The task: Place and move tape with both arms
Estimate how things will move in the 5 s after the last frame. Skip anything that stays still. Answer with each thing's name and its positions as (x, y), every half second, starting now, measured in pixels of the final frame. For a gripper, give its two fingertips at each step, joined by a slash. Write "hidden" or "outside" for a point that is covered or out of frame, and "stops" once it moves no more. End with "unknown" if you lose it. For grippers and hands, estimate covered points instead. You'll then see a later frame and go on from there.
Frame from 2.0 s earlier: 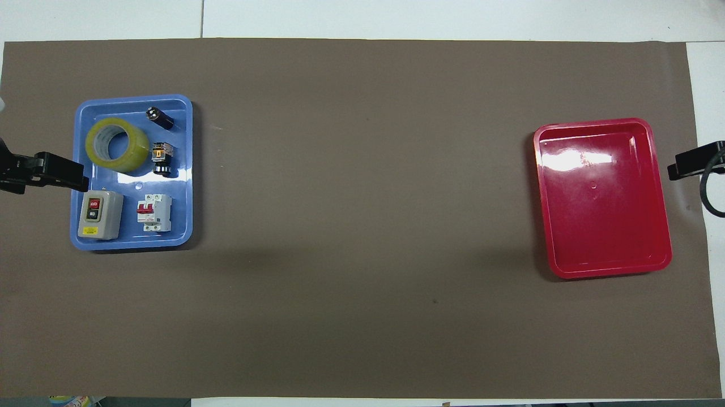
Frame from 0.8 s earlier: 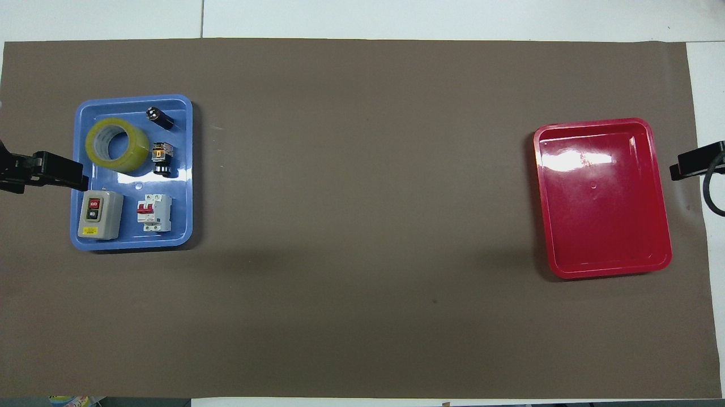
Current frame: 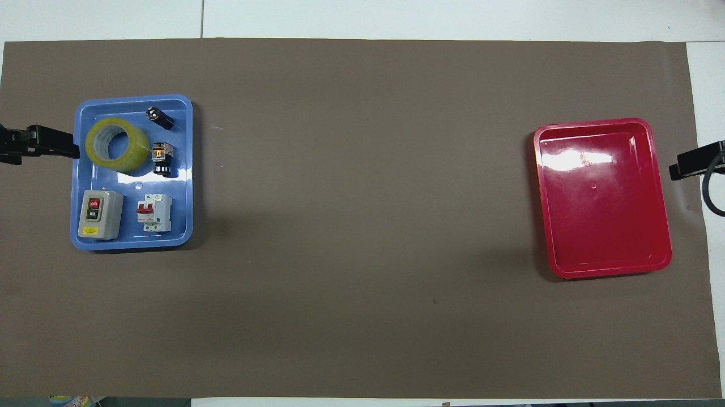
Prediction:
yellow tape roll: (117, 145) (117, 145) (117, 145) (117, 146) (117, 150) (137, 155) (272, 172) (337, 191) (348, 193) stops
robot's left gripper: (72, 150)/(17, 157) (95, 132)/(51, 141) (106, 134)/(68, 143) (114, 147)/(88, 154) (99, 152)/(90, 155) (113, 155)/(103, 157) (255, 173)/(245, 175) (322, 190)/(313, 192) (334, 191)/(320, 194) (305, 174)/(261, 182) (202, 171)/(151, 175)
robot's right gripper: outside/(674, 170) outside/(672, 170) outside/(669, 172) outside/(669, 172) (723, 170)/(662, 176) (718, 170)/(657, 176) (717, 170)/(656, 176) (703, 170)/(643, 178) (682, 162)/(622, 169) (517, 143)/(466, 143) (415, 168)/(370, 167)

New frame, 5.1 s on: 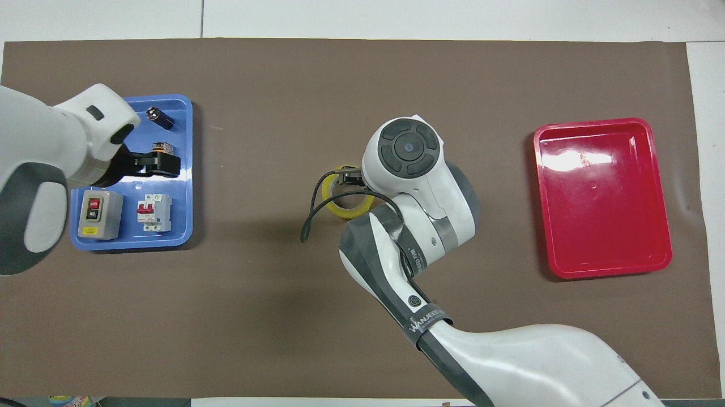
yellow tape roll: (348, 192) (348, 192) (355, 194) (422, 174) (526, 161) (604, 183) (608, 195) (604, 196) stops
robot's left gripper: (174, 169)/(122, 171) (95, 160)/(37, 168) (80, 177)/(21, 184) (76, 180)/(17, 184) (75, 179)/(15, 182) (70, 179)/(9, 183) stops
robot's right gripper: (400, 178)/(357, 178) (398, 192)/(361, 193) (383, 193)/(371, 193) (420, 171)/(411, 172) (610, 148)/(601, 150) (643, 167)/(634, 170) (639, 185)/(630, 187) (630, 185)/(622, 187) (669, 163)/(631, 175) outside/(693, 158) outside/(699, 195)

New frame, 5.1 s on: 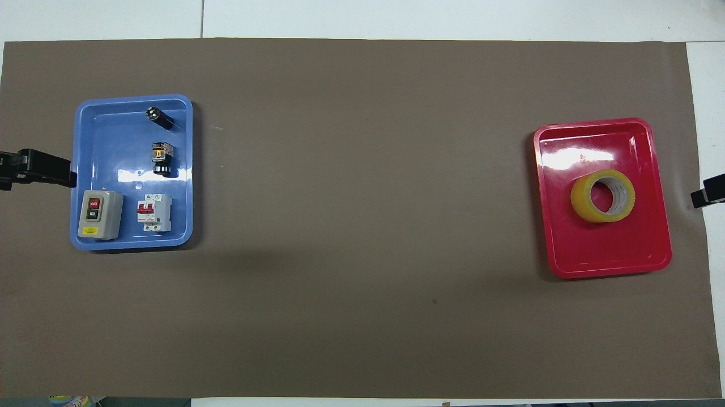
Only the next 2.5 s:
robot's right gripper: outside/(697, 197) outside/(695, 188) outside/(690, 190) outside/(688, 189) stops

